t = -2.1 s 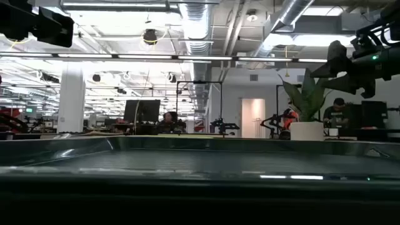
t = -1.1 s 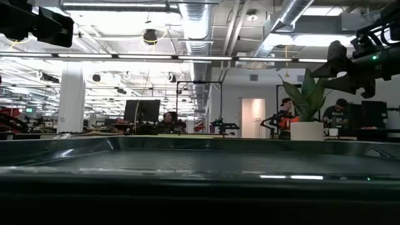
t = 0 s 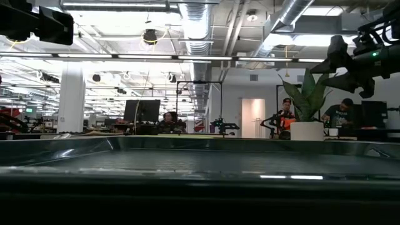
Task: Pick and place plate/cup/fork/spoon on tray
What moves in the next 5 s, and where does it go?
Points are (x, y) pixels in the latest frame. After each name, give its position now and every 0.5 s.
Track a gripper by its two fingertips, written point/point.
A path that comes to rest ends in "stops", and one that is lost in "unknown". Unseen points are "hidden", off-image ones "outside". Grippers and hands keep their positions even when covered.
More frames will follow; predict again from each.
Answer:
robot's left gripper: (61, 29)/(38, 23) (62, 29)/(39, 24) (63, 30)/(42, 24) (83, 40)/(71, 33) (88, 27)/(77, 14) (98, 8)/outside (101, 18)/(101, 4) (94, 39)/(94, 32) (54, 46)/(46, 37) (33, 62)/(5, 45) (7, 83)/outside
robot's right gripper: (310, 71)/(320, 83) (310, 72)/(320, 84) (310, 74)/(321, 82) (309, 64)/(315, 81) (304, 69)/(309, 87) stops

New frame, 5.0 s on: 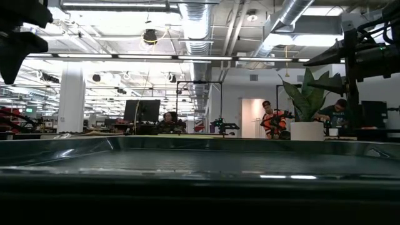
lime green plate: (173, 138) (173, 138) (173, 138) (173, 138) (173, 138) (173, 138) (173, 138) (175, 138) (176, 138) (179, 136) (182, 132)
robot's left gripper: (7, 83)/outside (11, 86)/outside (10, 86)/outside (41, 52)/(28, 34) (114, 53)/(128, 49) (139, 100)/(153, 98) (138, 129)/(153, 129) (140, 139)/(155, 134) (143, 146)/(152, 143) (151, 145)/(151, 144) (154, 131)/(154, 131)

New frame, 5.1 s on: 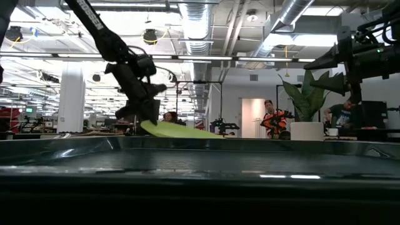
lime green plate: (182, 131) (202, 99) (221, 66) (258, 59) (303, 96) (317, 131) (335, 137) (340, 147) (345, 148) (345, 150) (343, 153)
robot's left gripper: (155, 125)/(155, 125) (168, 89)/(169, 89) (186, 61)/(186, 61) (208, 54)/(208, 54) (236, 75)/(236, 75) (251, 86)/(251, 86) (270, 107)/(270, 107) (268, 134)/(268, 134) (273, 129)/(273, 129) (273, 129)/(273, 129) (270, 133)/(272, 132)
robot's right gripper: (304, 68)/(309, 85) (304, 69)/(309, 86) (304, 69)/(309, 86) (304, 70)/(309, 86) (303, 71)/(309, 88) (303, 72)/(309, 88) (301, 78)/(308, 95) stops

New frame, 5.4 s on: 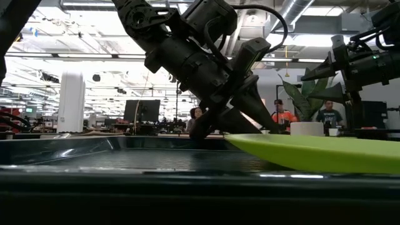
robot's left gripper: (267, 137)/(275, 128) (273, 130)/(283, 119) (278, 123)/(288, 111) (274, 127)/(283, 118) (275, 127)/(277, 125) (257, 135)/(257, 135) (248, 136)/(248, 136) (253, 137)/(253, 137) (248, 143)/(248, 143) (213, 76)/(219, 75) (96, 43)/(93, 38)

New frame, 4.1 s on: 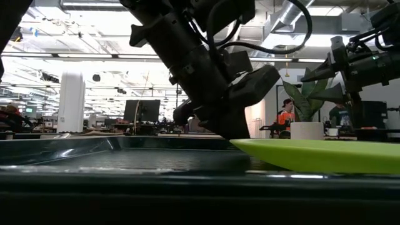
dark teal cup: hidden hidden hidden hidden hidden hidden hidden hidden (13, 94) (73, 77) (128, 66)
robot's left gripper: (247, 144)/(247, 144) (191, 61)/(197, 60) (83, 43)/(78, 37) (26, 77)/(11, 73) (12, 73)/outside outside outside outside (3, 68)/(3, 68) (74, 64)/(74, 64) (117, 61)/(117, 61)

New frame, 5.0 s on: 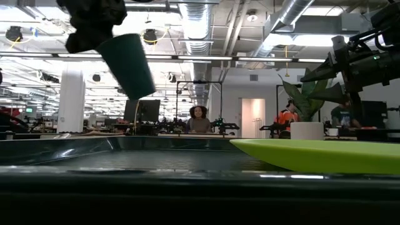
dark teal cup: (128, 66) (175, 66) (199, 74) (209, 87) (219, 99) (223, 105) (225, 109) (228, 113) (233, 116) stops
robot's left gripper: (117, 61)/(117, 61) (160, 56)/(160, 56) (205, 65)/(205, 65) (208, 77)/(208, 77) (210, 82)/(210, 82) (213, 93)/(213, 93) (215, 90)/(215, 90) (215, 103)/(215, 103) (215, 102)/(219, 98) (215, 101)/(220, 95) (218, 89)/(224, 83)
robot's right gripper: (301, 82)/(307, 97) (300, 86)/(308, 101) (300, 88)/(308, 103) stops

